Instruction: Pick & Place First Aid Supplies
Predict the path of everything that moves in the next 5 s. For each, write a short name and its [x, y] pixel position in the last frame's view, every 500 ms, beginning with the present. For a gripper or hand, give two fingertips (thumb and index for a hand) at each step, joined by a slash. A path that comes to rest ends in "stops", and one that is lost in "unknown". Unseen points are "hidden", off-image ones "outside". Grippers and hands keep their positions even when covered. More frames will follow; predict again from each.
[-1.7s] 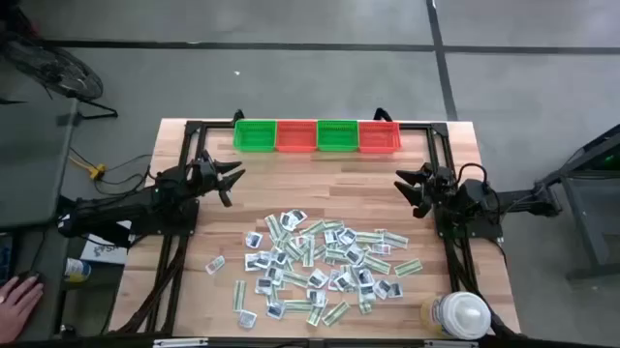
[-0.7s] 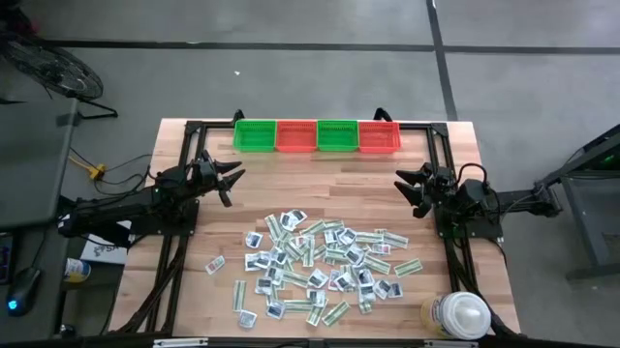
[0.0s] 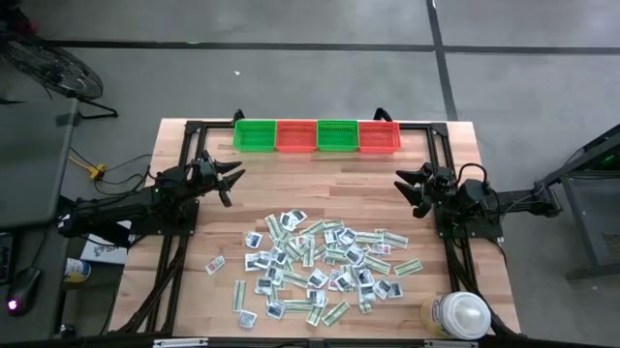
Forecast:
robot's right gripper: [393, 182]/[395, 173] [393, 182]/[395, 173] [393, 182]/[395, 173] [393, 182]/[395, 173] [402, 176]/[407, 168] [394, 178]/[401, 169] [392, 197]/[397, 184] [401, 210]/[406, 197] [405, 234]/[409, 223] [399, 243]/[402, 231] [401, 243]/[404, 230]

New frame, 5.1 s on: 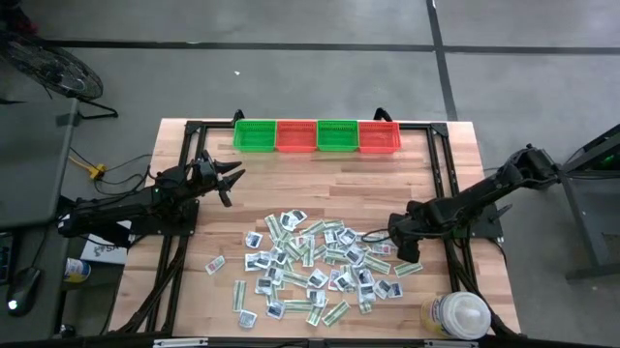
long wrapped bandage: [395, 240] hidden hidden hidden [385, 224] [376, 175] [377, 150] [378, 130] hidden [381, 135] [382, 139]
hand on the left: outside outside outside outside outside outside outside [397, 335]/[423, 321] [378, 303]/[394, 287] [372, 297]/[387, 282] [372, 297]/[386, 282]
robot's right gripper: [402, 244]/[405, 231] [403, 247]/[407, 235] [403, 242]/[404, 238] [400, 244]/[400, 244] [384, 232]/[384, 232] [372, 187]/[372, 187] [379, 157]/[379, 157] [382, 134]/[382, 134] [395, 128]/[395, 128] [392, 133]/[392, 133] [391, 135]/[393, 131]

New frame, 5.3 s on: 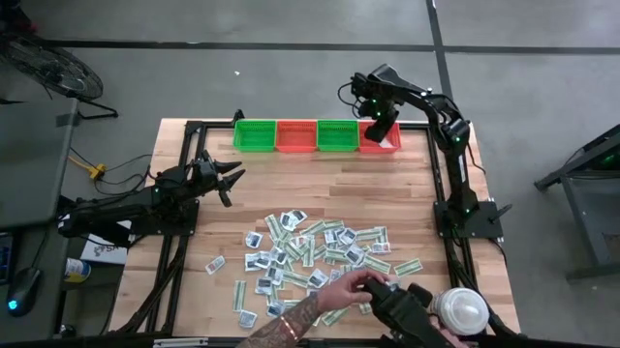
hand on the left: [372, 297]/[386, 281] [368, 312]/[379, 296] [356, 346]/[369, 337] outside outside outside outside outside outside outside outside
robot's right gripper: [388, 135]/[392, 129] [359, 133]/[363, 129] [352, 164]/[353, 158] [380, 215]/[381, 208] [389, 236]/[392, 230] [388, 230]/[389, 223] [385, 230]/[384, 223] [384, 233]/[382, 226] [385, 233]/[383, 226] [383, 236]/[381, 230] [382, 236]/[381, 233]

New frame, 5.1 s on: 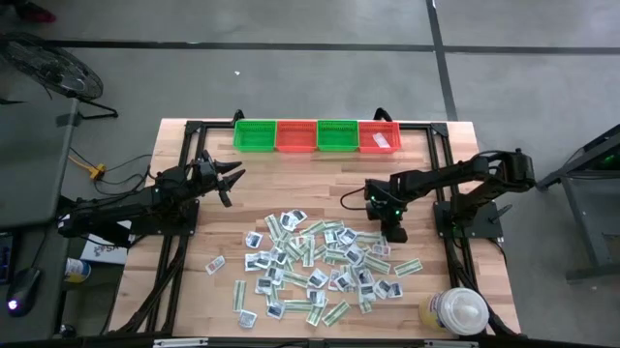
long wrapped bandage: [369, 238] [371, 239] [373, 231] [375, 221] [377, 211] [374, 202] [368, 210] [367, 219] [365, 228] stops
long wrapped bandage: [382, 244] [382, 245] [381, 236] [380, 223] [378, 211] [375, 203] [369, 210] [367, 219] [365, 228] stops
robot's right gripper: [382, 235]/[382, 233] [385, 234]/[385, 234] [385, 223]/[385, 223] [382, 204]/[382, 204] [383, 202]/[383, 202] [374, 204]/[374, 204] [370, 207]/[370, 207] [370, 214]/[370, 214] [371, 217]/[371, 217] [369, 218]/[369, 218] [368, 221]/[368, 221]

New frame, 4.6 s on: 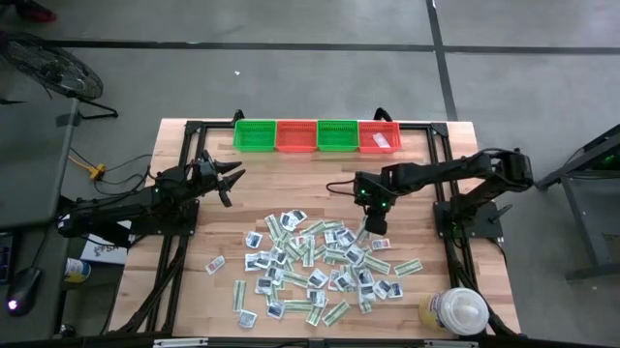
long wrapped bandage: [364, 230] [363, 232] [363, 233] [362, 234] [362, 234] [361, 234] [361, 232] [362, 219] [364, 195] [370, 167] [379, 145]
robot's right gripper: [369, 218]/[369, 218] [367, 222]/[367, 222] [366, 226]/[366, 220] [363, 226]/[363, 223] [364, 228]/[363, 220] [361, 228]/[361, 221] [361, 223]/[361, 222] [361, 211]/[361, 211] [365, 189]/[365, 189] [375, 160]/[375, 160] [389, 136]/[389, 136]

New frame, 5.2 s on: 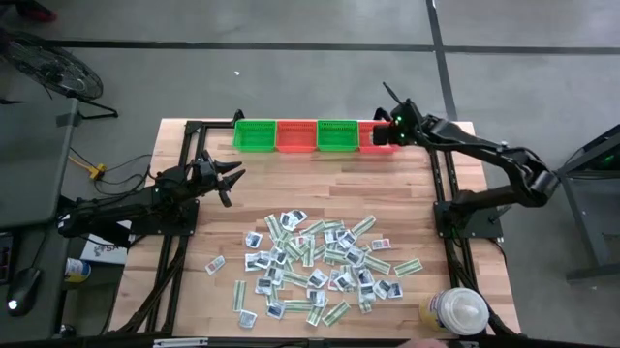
long wrapped bandage: [363, 226] [363, 226] [363, 226] [363, 226] [363, 226] [363, 226] [363, 226] [363, 226] [363, 222] [364, 195] [374, 167]
robot's right gripper: [388, 134]/[388, 134] [383, 137]/[383, 137] [375, 139]/[383, 140] [366, 165]/[373, 163] [372, 196]/[379, 191] [374, 217]/[381, 212] [370, 224]/[377, 218] [372, 224]/[376, 221] [372, 219]/[372, 219] [372, 189]/[372, 189] [382, 162]/[382, 162]

